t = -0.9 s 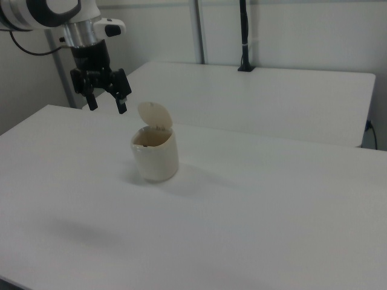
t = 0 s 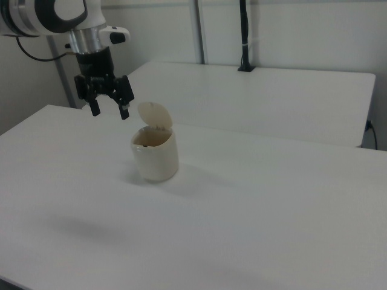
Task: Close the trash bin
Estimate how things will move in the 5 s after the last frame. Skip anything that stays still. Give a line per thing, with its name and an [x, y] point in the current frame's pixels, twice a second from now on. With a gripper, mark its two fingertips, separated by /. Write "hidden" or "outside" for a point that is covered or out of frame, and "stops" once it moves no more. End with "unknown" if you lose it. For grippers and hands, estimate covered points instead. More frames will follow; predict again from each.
cream trash bin lid: [155, 115] [155, 115] [155, 115] [155, 115] [155, 115] [155, 116] [155, 116] [154, 117] [152, 130] [152, 134] [152, 135]
gripper: [125, 118]/[99, 116] [123, 119]/[100, 117] [115, 121]/[108, 120] [118, 110]/[118, 110] [136, 90]/[135, 90] [153, 83]/[153, 83] [157, 93]/[157, 93] [153, 105]/[153, 105] [147, 129]/[147, 129] [148, 139]/[147, 139] [143, 132]/[143, 132]

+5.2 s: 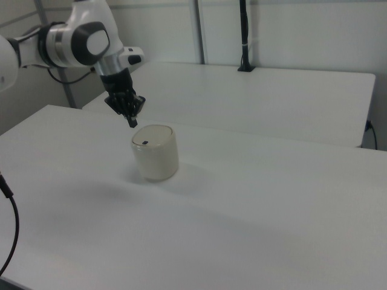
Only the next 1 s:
gripper: [135, 127]/[135, 127] [122, 120]/[122, 120] [121, 128]/[113, 127]

